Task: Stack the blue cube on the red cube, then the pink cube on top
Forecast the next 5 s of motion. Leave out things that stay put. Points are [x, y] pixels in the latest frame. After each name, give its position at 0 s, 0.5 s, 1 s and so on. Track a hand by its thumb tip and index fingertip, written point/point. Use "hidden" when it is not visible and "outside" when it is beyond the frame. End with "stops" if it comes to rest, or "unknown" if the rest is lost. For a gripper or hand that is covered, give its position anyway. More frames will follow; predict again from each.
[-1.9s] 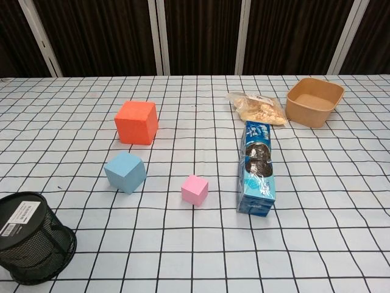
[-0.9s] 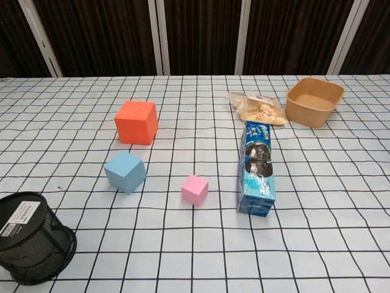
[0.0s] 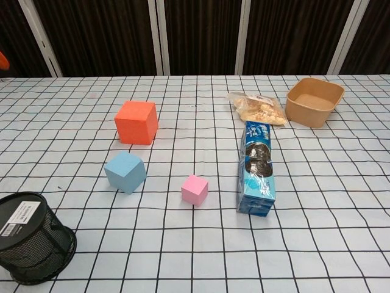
robot hand with orange fingertips: [0, 113]/[7, 68] [57, 154]/[94, 110] [82, 168]/[119, 128] [88, 171]/[124, 133] [93, 176]/[126, 146] [102, 173]/[135, 145] [108, 176]/[137, 150] [112, 179]/[141, 153] [112, 178]/[141, 154] [116, 175]/[140, 156] [113, 174]/[137, 154]

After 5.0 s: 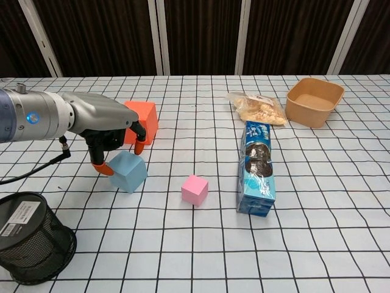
blue cube: [127, 172] [127, 172] [125, 172] [125, 164] [121, 130] [119, 96] [118, 92] [120, 94] [128, 94] [130, 96] [129, 98]
robot hand with orange fingertips: [113, 174]/[137, 154] [112, 174]/[136, 154] [112, 176]/[134, 156] [111, 169]/[132, 148] [108, 135]/[126, 113] [110, 100]/[122, 79] [109, 95]/[121, 75] [112, 96]/[123, 79] [121, 97]/[131, 79] [124, 99]/[133, 81] [123, 100]/[132, 82]

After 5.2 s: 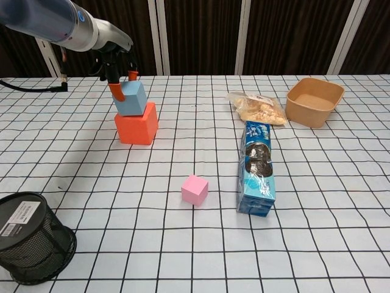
robot's left hand: [123, 77] [119, 77] [121, 78] [122, 80] [122, 81] [121, 80] [123, 81] [124, 81] [124, 84] [124, 85] [124, 89]

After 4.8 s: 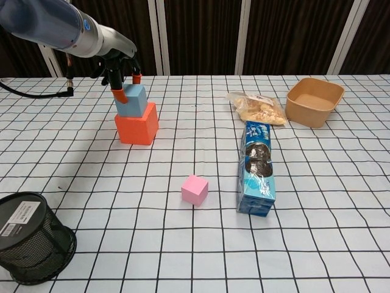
robot hand with orange fingertips: [126, 103]/[136, 87] [123, 100]/[134, 84] [120, 87]/[135, 71] [142, 80]/[166, 63] [158, 144]/[185, 126] [166, 181]/[194, 162] [173, 190]/[199, 172] [176, 194]/[202, 176] [178, 196]/[204, 178] [180, 197]/[205, 179] [184, 192]/[207, 177]

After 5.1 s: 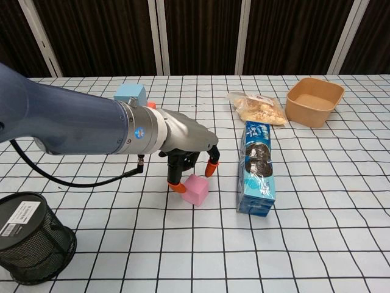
pink cube: [195, 190] [195, 190] [195, 190] [195, 190] [195, 190] [195, 190] [192, 173] [182, 115] [156, 79] [141, 73] [133, 76]
robot hand with orange fingertips: [185, 191]/[207, 176] [186, 193]/[207, 179] [185, 190]/[205, 177] [183, 192]/[202, 179] [184, 191]/[201, 179] [184, 191]/[199, 179] [182, 172]/[196, 161] [173, 115]/[185, 103] [147, 78]/[158, 67] [132, 72]/[142, 61] [125, 74]/[135, 64]

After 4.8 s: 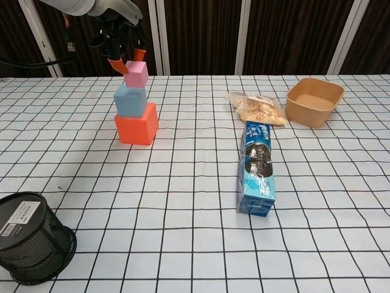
pink cube: [136, 74] [130, 78] [124, 80] [123, 80] [126, 82] [123, 81] [122, 81] [122, 81] [121, 82] [120, 79] [119, 76]
robot hand with orange fingertips: [127, 73]/[138, 63] [122, 76]/[132, 66] [117, 78]/[126, 68] [115, 79]/[124, 69] [119, 81]/[128, 71] [120, 81]/[133, 72] [116, 77]/[128, 70] [117, 81]/[128, 71] [117, 81]/[127, 72] [117, 77]/[126, 69] [116, 74]/[125, 66]

